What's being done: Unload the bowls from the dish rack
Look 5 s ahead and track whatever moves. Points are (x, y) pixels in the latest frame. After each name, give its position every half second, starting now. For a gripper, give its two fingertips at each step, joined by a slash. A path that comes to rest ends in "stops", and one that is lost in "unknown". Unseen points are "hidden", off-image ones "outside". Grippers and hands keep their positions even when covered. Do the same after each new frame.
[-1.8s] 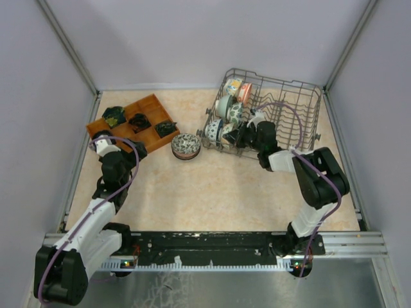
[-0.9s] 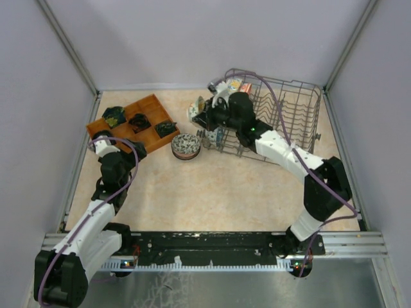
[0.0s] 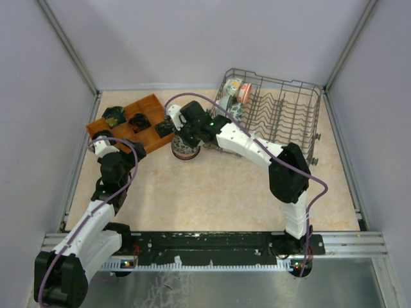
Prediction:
robot's right gripper: (184, 143)/(185, 143) (178, 148)/(178, 148) (178, 150)/(180, 148) (178, 149)/(180, 145) (177, 150)/(178, 149) (176, 152)/(176, 152) (175, 154)/(176, 151) (176, 151)/(180, 146) (214, 126)/(223, 123) (218, 127)/(228, 125) (215, 130)/(224, 130)

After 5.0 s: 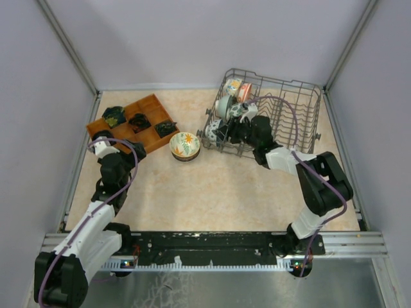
blue and white patterned bowl: (215, 131) (215, 131) (215, 131) (215, 129) (211, 119) (194, 119) hidden hidden hidden hidden (184, 143)
robot's left gripper: (125, 154)/(140, 143) (125, 154)/(140, 143) (125, 155)/(140, 143) (125, 154)/(140, 143) (125, 154)/(140, 142) (122, 155)/(138, 143) (118, 156)/(133, 143) stops
robot's right gripper: (215, 131)/(223, 130) (212, 130)/(217, 130) (213, 129)/(214, 130) (213, 129)/(214, 129) (213, 117)/(213, 117) (184, 122)/(184, 122) (168, 138)/(169, 138) (180, 150)/(180, 150) (180, 152)/(180, 152) (178, 153)/(178, 152) (172, 155)/(178, 145)

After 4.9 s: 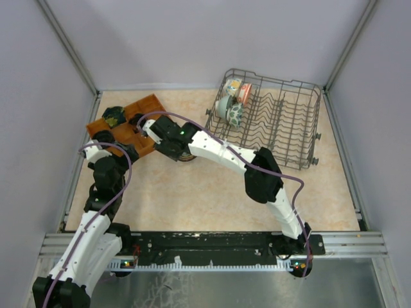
green leaf patterned bowl: (235, 114) hidden (235, 114) (235, 114) (235, 114) (235, 114) (235, 114) (236, 106) (205, 119) hidden (207, 174)
robot's left gripper: (115, 157)/(131, 145) (115, 157)/(131, 145) (121, 154)/(136, 142) (123, 154)/(139, 142) (124, 153)/(139, 142) (123, 153)/(138, 141) (123, 153)/(138, 141) (122, 152)/(137, 140) (123, 153)/(138, 142) stops
robot's right gripper: (174, 155)/(178, 147) (183, 140)/(194, 129) (239, 108)/(252, 108) (236, 113)/(246, 114) (234, 110)/(240, 111) (234, 111)/(236, 112) (234, 112)/(235, 112) (236, 105)/(236, 105) (202, 124)/(203, 124) (197, 172)/(197, 171) (200, 180)/(200, 179)

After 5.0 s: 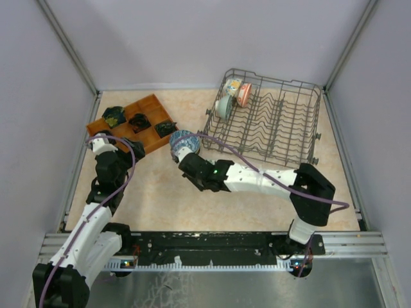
robot's right gripper: (200, 180)/(201, 179) (196, 183)/(196, 183) (192, 189)/(198, 183) (183, 177)/(195, 164) (224, 109)/(239, 106) (230, 106)/(241, 107) (224, 102)/(233, 103) (221, 104)/(228, 105) (221, 104)/(224, 104) stops

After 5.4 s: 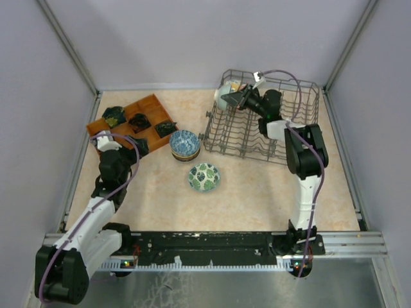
plain pale green bowl: (223, 98) (217, 101) (200, 142) hidden (204, 175) stops
robot's right gripper: (223, 96)/(223, 96) (211, 102)/(212, 102) (195, 152)/(195, 151) (199, 176)/(200, 176) (199, 183)/(200, 182) (197, 185)/(197, 185) (193, 187)/(197, 181) (188, 169)/(197, 160) (242, 102)/(255, 101) (247, 93)/(256, 95) (242, 88)/(250, 90)

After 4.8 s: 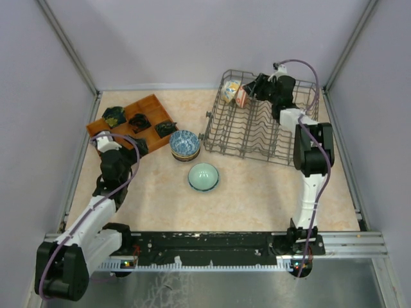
red and white patterned bowl: (242, 96) (242, 96) (242, 96) (243, 95) (245, 94) (247, 80) (215, 111) hidden hidden hidden hidden
robot's right gripper: (243, 87)/(252, 89) (240, 91)/(247, 93) (239, 92)/(242, 93) (240, 92)/(240, 92) (242, 94)/(242, 95) (243, 79)/(244, 79) (205, 108)/(205, 108) (193, 167)/(194, 167) (198, 178)/(198, 178) (196, 184)/(196, 183) (192, 185)/(195, 180)

